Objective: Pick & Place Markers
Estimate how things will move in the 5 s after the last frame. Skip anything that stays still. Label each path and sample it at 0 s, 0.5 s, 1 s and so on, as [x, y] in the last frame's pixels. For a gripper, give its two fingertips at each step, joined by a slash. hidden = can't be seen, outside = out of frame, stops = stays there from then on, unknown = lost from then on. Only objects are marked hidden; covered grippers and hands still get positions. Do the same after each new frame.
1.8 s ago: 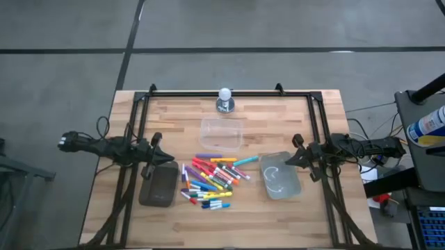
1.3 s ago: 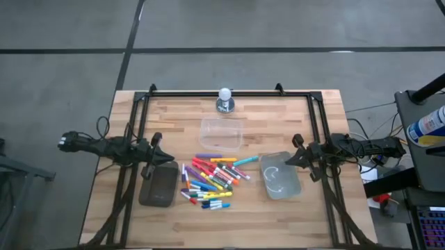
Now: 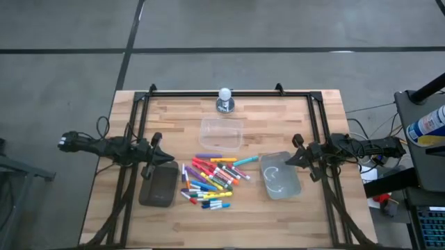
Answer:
robot's right gripper: [286, 164]/[286, 164] [286, 164]/[286, 164] [286, 164]/[286, 164] [286, 164]/[286, 164] [286, 164]/[286, 164] [298, 156]/[298, 155] [291, 154]/[291, 154] [274, 151]/[273, 150] [241, 154]/[241, 148] [237, 161]/[238, 156] [244, 162]/[245, 159]

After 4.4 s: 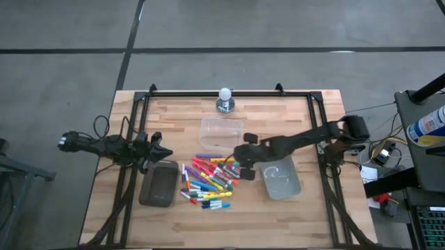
teal marker: [245, 161] hidden hidden [245, 161] hidden hidden hidden [252, 123] stops
robot's right gripper: [237, 160]/[237, 156] [243, 162]/[243, 158] [244, 163]/[244, 160] [244, 164]/[244, 161] [242, 165]/[242, 162] [242, 166]/[243, 161] [241, 163]/[241, 162] [240, 161]/[240, 161] [248, 147]/[248, 147] [248, 135]/[250, 128] [251, 127]/[254, 120]

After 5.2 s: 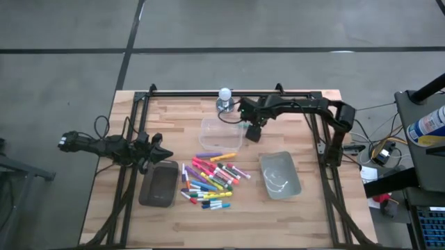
teal marker: [251, 122] [251, 122] [251, 122] [252, 123] [255, 124] [260, 124] [265, 124] [270, 141] [276, 164] hidden hidden
robot's right gripper: [252, 130]/[254, 123] [255, 127]/[257, 119] [253, 124]/[256, 117] [253, 128]/[256, 121] [254, 126]/[255, 124] [257, 122]/[258, 121] [268, 127]/[270, 125] [274, 148]/[275, 146] [283, 172]/[284, 170] [288, 183]/[289, 181] [287, 186]/[288, 184]

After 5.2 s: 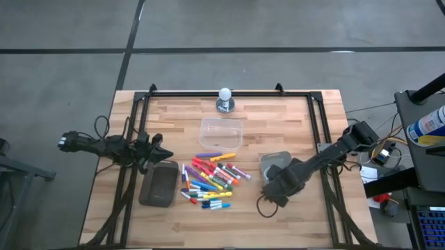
robot's right gripper: [286, 186]/[288, 183] [282, 179]/[284, 175] [281, 178]/[285, 172] [280, 178]/[284, 172] [264, 178]/[266, 172] [245, 177]/[247, 171] [236, 174]/[237, 167] [230, 172]/[229, 166] [226, 172]/[225, 166] [223, 169]/[222, 163] [222, 162]/[222, 156]

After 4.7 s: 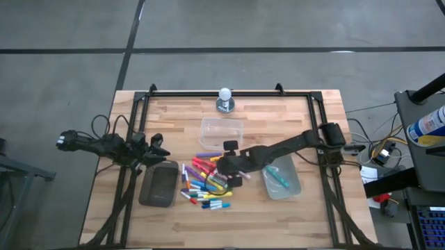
yellow-orange marker: [223, 157] [223, 157] [223, 157] [223, 157] [223, 158] hidden hidden hidden hidden [280, 173] [280, 173]
robot's right gripper: [222, 167]/[222, 161] [222, 161]/[222, 155] [223, 161]/[223, 156] [225, 161]/[224, 155] [225, 163]/[225, 161] [224, 163]/[224, 161] [235, 167]/[235, 164] [259, 174]/[259, 171] [267, 176]/[269, 174] [281, 176]/[283, 173] [279, 174]/[283, 169]

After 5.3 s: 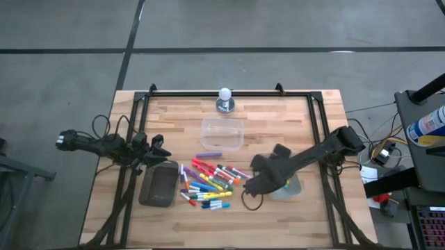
robot's left gripper: [173, 156]/[170, 161] [173, 157]/[170, 161] [173, 157]/[170, 161] [174, 157]/[172, 161] [182, 155]/[181, 160] [196, 158]/[196, 163] [197, 154]/[199, 159] [198, 148]/[200, 153] [199, 150]/[201, 154] [200, 153]/[201, 157] [200, 154]/[201, 157]
robot's right gripper: [268, 168]/[271, 162] [222, 185]/[221, 180] [211, 175]/[211, 167] [211, 167]/[211, 158] [211, 177]/[210, 170] [220, 179]/[220, 179] [229, 179]/[229, 179] stops

